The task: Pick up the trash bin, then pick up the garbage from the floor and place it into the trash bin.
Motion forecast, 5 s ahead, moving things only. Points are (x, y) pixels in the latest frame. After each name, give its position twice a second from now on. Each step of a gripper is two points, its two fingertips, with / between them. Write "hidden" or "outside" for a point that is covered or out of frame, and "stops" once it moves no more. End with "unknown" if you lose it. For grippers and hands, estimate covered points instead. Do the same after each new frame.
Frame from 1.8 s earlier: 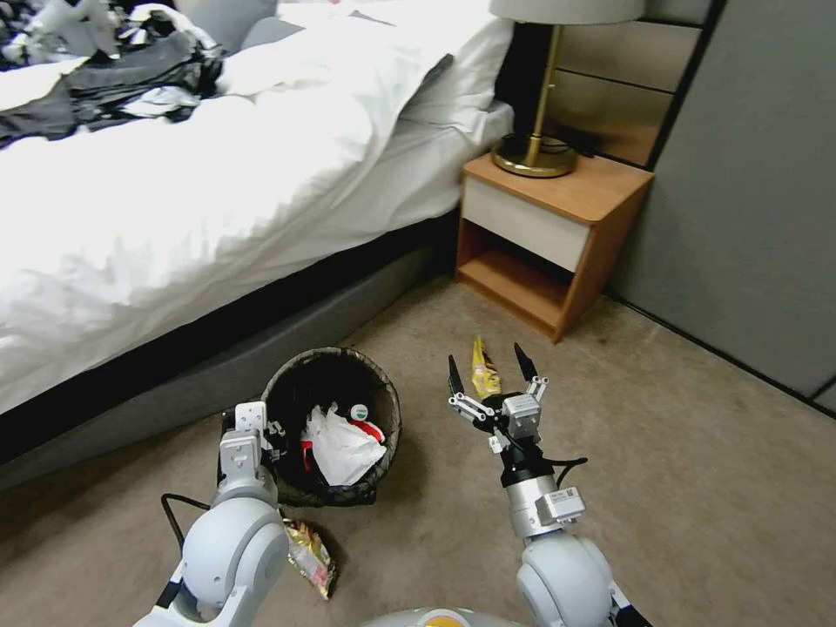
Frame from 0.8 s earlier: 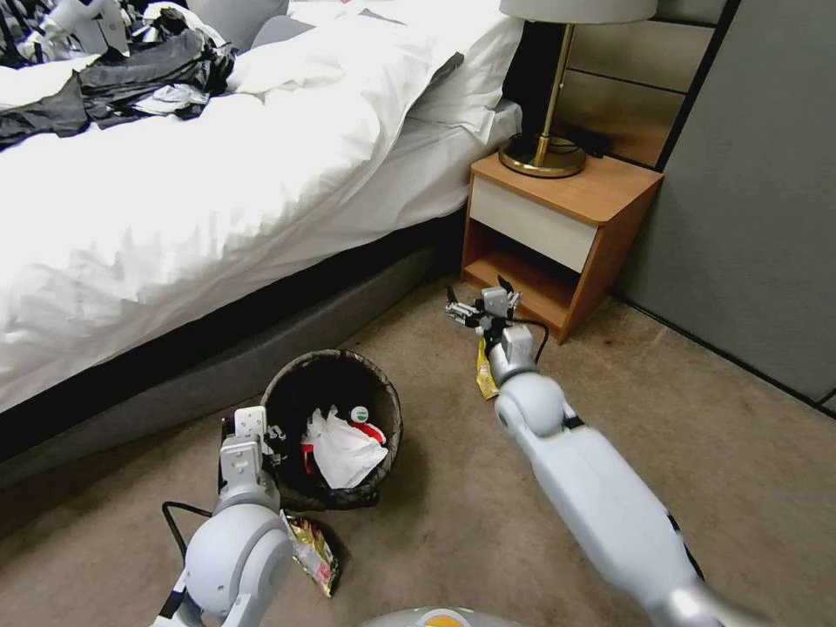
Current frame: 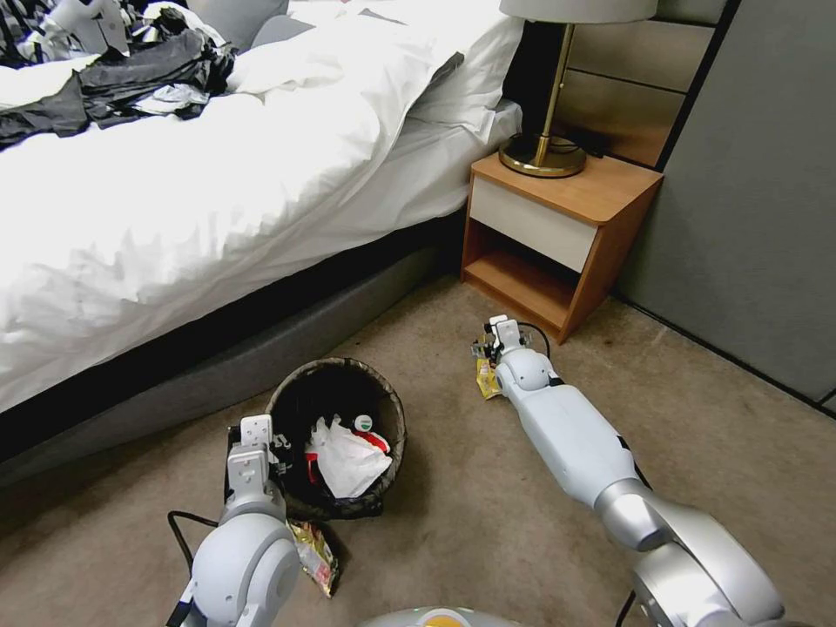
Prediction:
yellow snack wrapper: (487, 371) (487, 371) (487, 371) (493, 369) (500, 367) (507, 364) (481, 306) (442, 343) (402, 380) (363, 417) (340, 426)
robot's right gripper: (516, 330)/(477, 339) (518, 361)/(480, 369) (511, 373)/(474, 381) (503, 386)/(478, 392) (500, 391)/(495, 392) (499, 385)/(498, 385) (464, 329)/(464, 330) (368, 354)/(368, 354) (342, 446)/(342, 446) (363, 466)/(363, 466) (374, 452)/(352, 478)

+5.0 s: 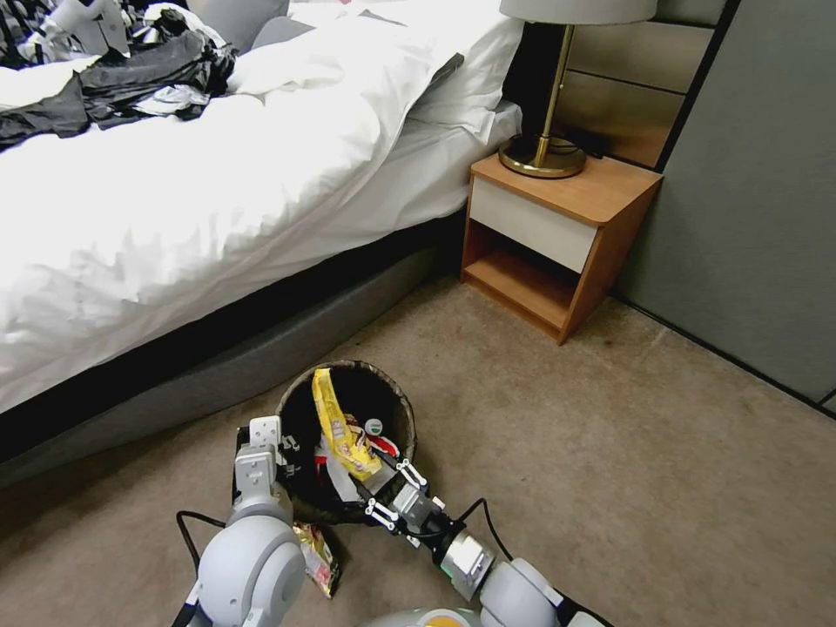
black lined trash bin: (345, 443) (344, 442) (343, 442) (340, 441) (335, 440) (335, 438) (336, 436) (336, 434) (336, 427) stops
gold and brown foil wrapper: (308, 550) (308, 550) (308, 550) (308, 550) (308, 550) (322, 535) (345, 510) (385, 485) (438, 479) (475, 483) (497, 488)
robot's left gripper: (276, 425)/(276, 425) (277, 423)/(278, 423) (277, 422)/(277, 422) (272, 425)/(273, 425) (266, 424)/(267, 424) (266, 419)/(267, 419) (265, 419)/(265, 419) (265, 419)/(265, 419) (265, 407)/(266, 407) (264, 413)/(264, 413) (263, 413)/(263, 413)
robot's right gripper: (374, 452)/(352, 478) (380, 443)/(340, 493) (386, 434)/(343, 486) (419, 338)/(356, 385) (516, 321)/(449, 339) (526, 342)/(464, 355) (525, 338)/(463, 351) (522, 335)/(460, 347) (515, 337)/(454, 351) (514, 339)/(453, 353) (509, 338)/(451, 358)

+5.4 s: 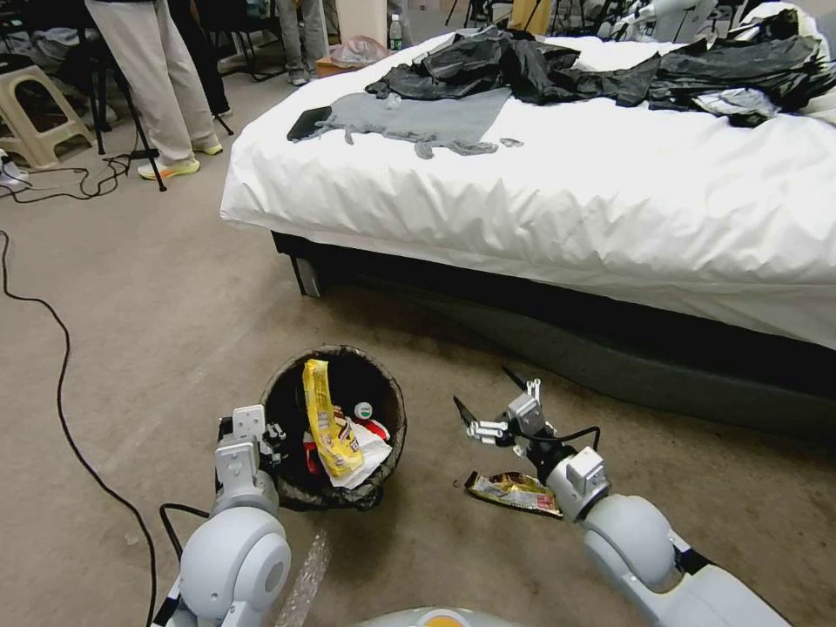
black lined trash bin: (333, 428) (335, 430) (336, 433) (336, 434) (336, 434) (336, 434) (337, 435) (339, 436) (341, 438) stops
yellow snack wrapper: (328, 422) (331, 423) (333, 425) (332, 426) (331, 427) (330, 427) (332, 428) (333, 429) (335, 431) (339, 432) (344, 432)
gold and brown foil wrapper: (515, 492) (515, 492) (515, 492) (514, 492) (509, 487) (509, 481) (494, 444) (467, 386) (439, 328) (386, 342) (333, 396)
robot's left gripper: (262, 413)/(262, 413) (265, 415)/(265, 415) (266, 418)/(267, 418) (266, 418)/(266, 418) (265, 419)/(265, 418) (265, 418)/(266, 418) (266, 418)/(267, 418) (266, 419)/(266, 419) (268, 421)/(268, 421) (274, 422)/(275, 422) (279, 423)/(279, 423)
robot's right gripper: (502, 367)/(456, 399) (517, 434)/(487, 474) (528, 454)/(507, 496) (531, 466)/(509, 506) (523, 479)/(508, 506) (520, 479)/(510, 495) (517, 483)/(517, 484) (511, 459)/(511, 459) (465, 344)/(465, 344) (377, 360)/(377, 360) (351, 409)/(351, 410)

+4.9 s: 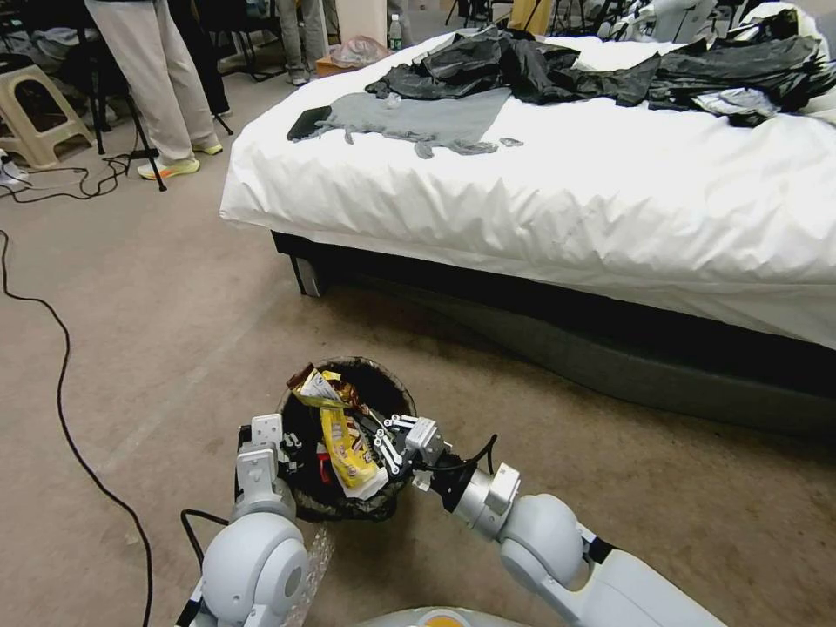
black lined trash bin: (347, 439) (349, 438) (349, 435) (349, 436) (345, 437) (341, 437) (340, 435) (339, 433) (338, 431) stops
yellow snack wrapper: (344, 432) (345, 432) (343, 432) (341, 433) (336, 434) (332, 435) (332, 433) (332, 430) (331, 427) stops
gold and brown foil wrapper: (330, 393) (344, 405) (342, 438) (342, 444) (338, 445) (334, 446) (334, 444) (334, 442) (333, 439) stops
robot's left gripper: (278, 423)/(278, 423) (279, 421)/(279, 421) (279, 419)/(279, 419) (279, 419)/(279, 419) (273, 422)/(273, 422) (270, 422)/(271, 422) (269, 420)/(269, 420) (268, 416)/(268, 416) (266, 414)/(267, 413) stops
robot's right gripper: (351, 409)/(351, 409) (361, 416)/(356, 421) (376, 417)/(349, 451) (389, 413)/(349, 466) (429, 318)/(366, 362) (507, 352)/(443, 369) (501, 368)/(440, 384) (504, 361)/(442, 377) stops

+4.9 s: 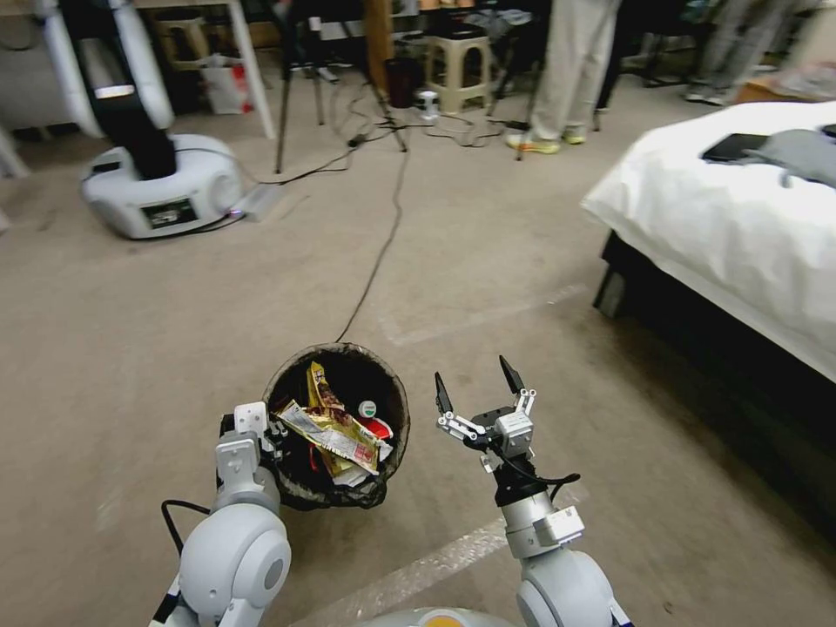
black lined trash bin: (336, 426) (337, 426) (338, 426) (338, 426) (338, 426) (338, 426) (338, 426) (343, 427) (369, 436) (394, 450) (405, 473)
yellow snack wrapper: (329, 423) (330, 423) (330, 423) (330, 423) (330, 423) (330, 423) (330, 423) (336, 423) (364, 426) (389, 436) (401, 461)
gold and brown foil wrapper: (330, 435) (333, 435) (334, 435) (334, 435) (334, 435) (334, 435) (334, 435) (340, 436) (366, 441) (386, 453) (397, 474)
robot's left gripper: (265, 411)/(265, 410) (267, 411)/(267, 411) (268, 410)/(268, 410) (268, 411)/(268, 411) (268, 411)/(268, 411) (268, 411)/(268, 411) (268, 411)/(268, 411) (268, 411)/(268, 411) (313, 404)/(313, 404) (336, 412)/(336, 412) (357, 446)/(358, 446)

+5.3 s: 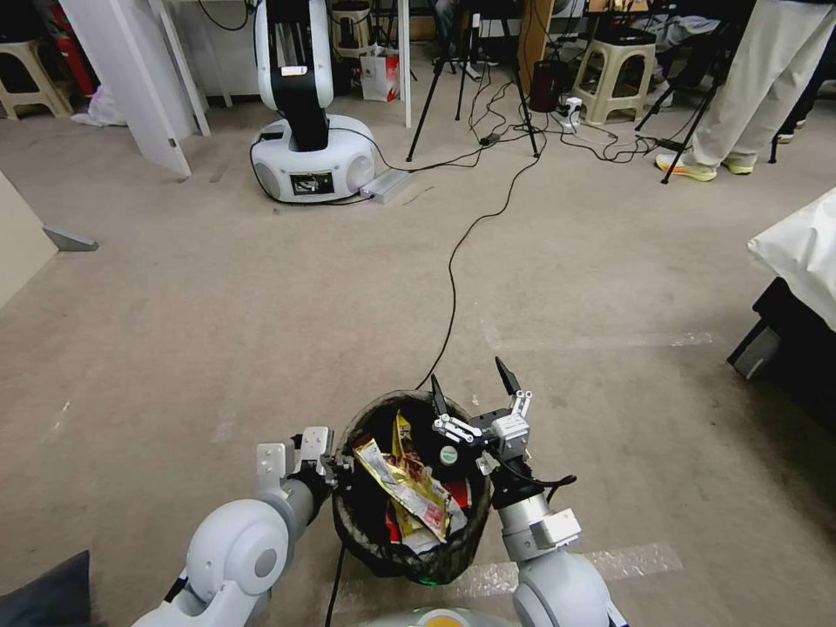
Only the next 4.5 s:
black lined trash bin: (411, 487) (411, 477) (410, 467) (414, 464) (417, 462) (421, 460) stops
yellow snack wrapper: (409, 475) (408, 468) (407, 460) (409, 458) (411, 455) (415, 451) (420, 449) stops
gold and brown foil wrapper: (404, 486) (403, 476) (403, 466) (406, 463) (410, 457) (417, 452) stops
robot's left gripper: (354, 449)/(354, 449) (337, 425)/(337, 425) (342, 431)/(343, 431) (357, 447)/(357, 447) (359, 446)/(361, 445) (345, 451)/(374, 443) (335, 448)/(378, 436) (331, 442)/(374, 430) (313, 425)/(357, 412) (245, 353)/(310, 349)

